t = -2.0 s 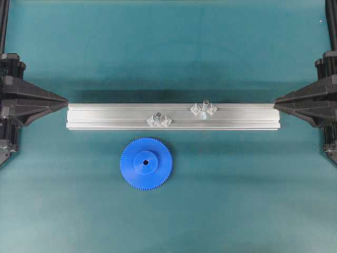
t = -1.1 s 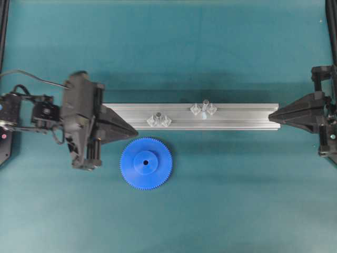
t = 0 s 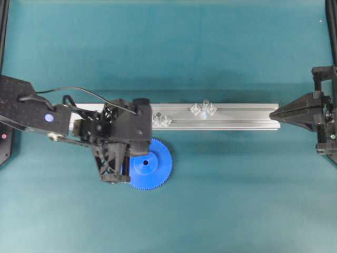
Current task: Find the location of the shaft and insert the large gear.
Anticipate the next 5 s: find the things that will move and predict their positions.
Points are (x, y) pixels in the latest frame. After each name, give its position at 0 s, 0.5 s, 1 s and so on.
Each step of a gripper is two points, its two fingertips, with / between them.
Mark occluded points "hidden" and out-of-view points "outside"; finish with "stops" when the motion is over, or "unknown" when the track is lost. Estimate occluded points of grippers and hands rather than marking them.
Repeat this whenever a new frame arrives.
left gripper: (145, 148)/(145, 151) (146, 152)/(146, 156) (146, 156)/(146, 160) (146, 157)/(146, 161) (147, 158)/(146, 161) (147, 155)/(146, 165) (148, 147)/(144, 172) (148, 149)/(144, 174) stops

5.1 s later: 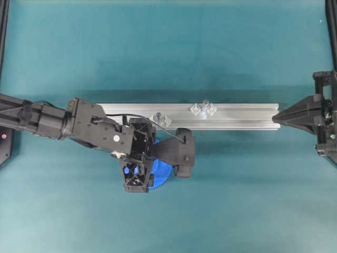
large blue gear: (146, 163) (146, 163) (150, 161) (155, 157) (161, 154) (173, 139) (189, 122) (203, 108) (212, 103) (211, 105) (209, 106)
left gripper: (148, 151)/(144, 176) (148, 153)/(145, 174) (151, 151)/(149, 171) (157, 147)/(154, 168) (162, 144)/(160, 164) (174, 128)/(172, 149) (189, 111)/(187, 132) (204, 98)/(202, 119) (212, 92)/(210, 113) (211, 94)/(210, 115) (210, 95)/(209, 116)

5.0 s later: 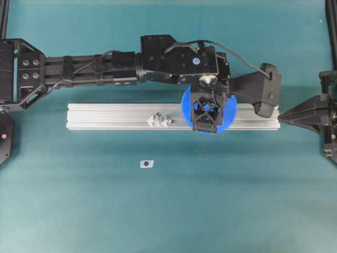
large blue gear: (209, 106) (208, 103) (207, 100) (206, 99) (206, 99) (206, 99) (206, 99) (206, 99) (206, 103) (204, 106) (204, 106)
left gripper: (210, 95)/(209, 116) (209, 92)/(207, 113) (208, 89)/(206, 110) (207, 88)/(205, 109) (207, 88)/(205, 109) (207, 88)/(205, 108) (207, 87)/(205, 108) (207, 88)/(205, 108) (207, 91)/(205, 111) (206, 93)/(205, 115) (202, 91)/(201, 117)

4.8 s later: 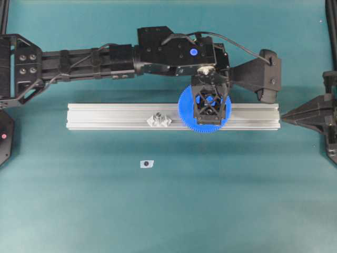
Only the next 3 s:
left gripper: (207, 92)/(206, 117) (193, 91)/(194, 117) (180, 90)/(182, 116) (168, 90)/(172, 117) (174, 89)/(178, 116) (191, 87)/(196, 113) (193, 86)/(199, 112)

